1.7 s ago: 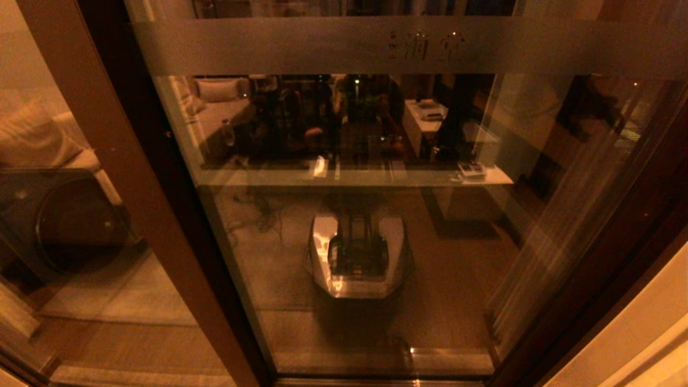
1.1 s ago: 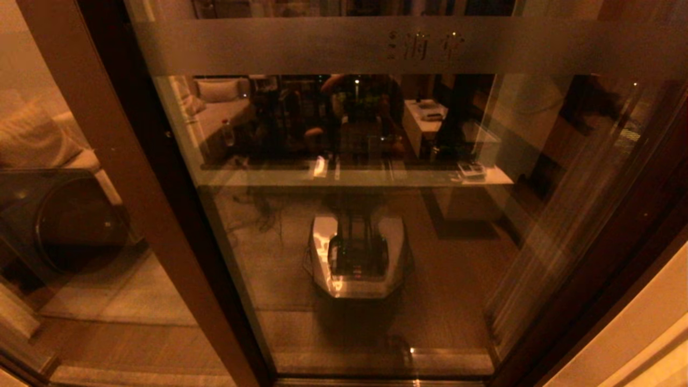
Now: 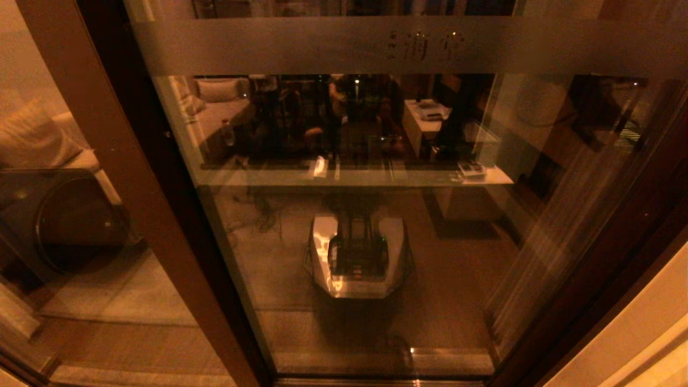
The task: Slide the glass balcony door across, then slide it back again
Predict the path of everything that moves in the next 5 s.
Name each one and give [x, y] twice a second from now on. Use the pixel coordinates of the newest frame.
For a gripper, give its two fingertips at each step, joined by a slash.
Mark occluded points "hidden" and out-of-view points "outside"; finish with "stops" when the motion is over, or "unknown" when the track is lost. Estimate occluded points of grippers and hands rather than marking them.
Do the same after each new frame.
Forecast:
sliding glass door: [414, 172] [414, 172] [414, 172] [414, 172] [414, 172] [414, 172] [413, 172] [413, 172] [409, 172] [398, 172] [383, 172]
right gripper: outside outside outside outside [666, 182]/[668, 177] [662, 185]/[664, 181] [661, 184]/[663, 180] [659, 184]/[661, 180] [655, 184]/[657, 180] [642, 185]/[644, 181] [625, 190]/[628, 185]

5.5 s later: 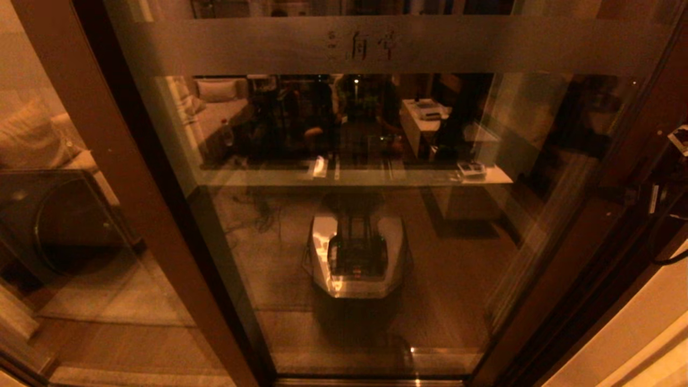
sliding glass door: [372, 172] [370, 172] [368, 172] [368, 172] [368, 172] [368, 172] [367, 172] [367, 172] [366, 172] [362, 172] [349, 172]
right gripper: [616, 192]/[618, 188] outside outside outside outside [667, 167]/[669, 162] [659, 167]/[661, 163] [646, 167]/[648, 163] [634, 168]/[636, 164] [628, 172]/[631, 168] [615, 175]/[617, 170]

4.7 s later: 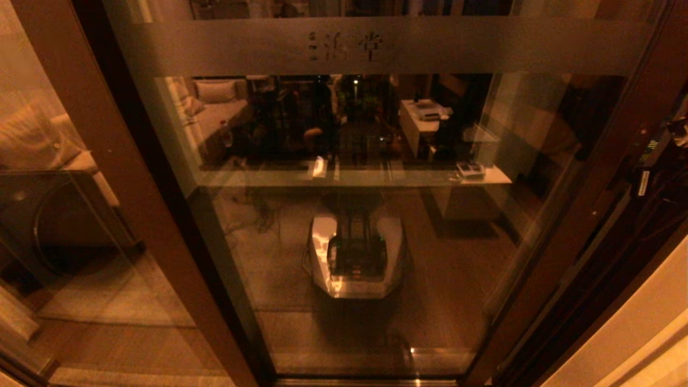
sliding glass door: [360, 172] [344, 172] [324, 172] [315, 172] [302, 172] [290, 172] [278, 172] [268, 172] [258, 172] [248, 172] [237, 172]
right gripper: [627, 173]/[629, 169] [609, 175]/[611, 171] [585, 175]/[587, 171] [575, 175]/[577, 171] [561, 175]/[563, 171] [547, 178]/[549, 174] [533, 179]/[535, 174] [519, 177]/[521, 173] [505, 177]/[507, 173] [492, 177]/[494, 172] [478, 178]/[479, 172]

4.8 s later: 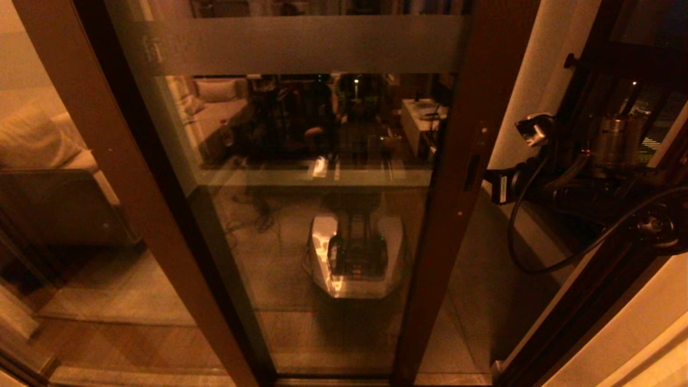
sliding glass door: [242, 172] [230, 172] [223, 172] [217, 172] [203, 172] stops
right gripper: [484, 177]/[486, 172] [468, 178]/[470, 173] [458, 178]/[459, 173] [450, 178]/[451, 172] [434, 181]/[435, 176] [436, 183]/[437, 177] [504, 169]/[506, 163] outside outside outside outside

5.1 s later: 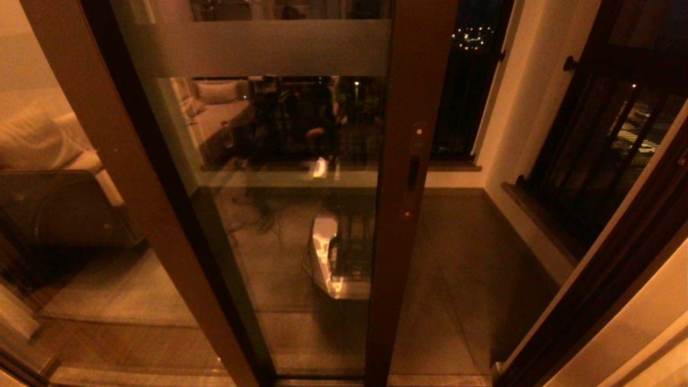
left gripper: outside outside outside outside outside [284, 195]/[280, 190] [376, 202]/[371, 199] [421, 191]/[416, 188] [434, 184]/[429, 182] [419, 184]/[413, 182] [407, 183]/[402, 181]

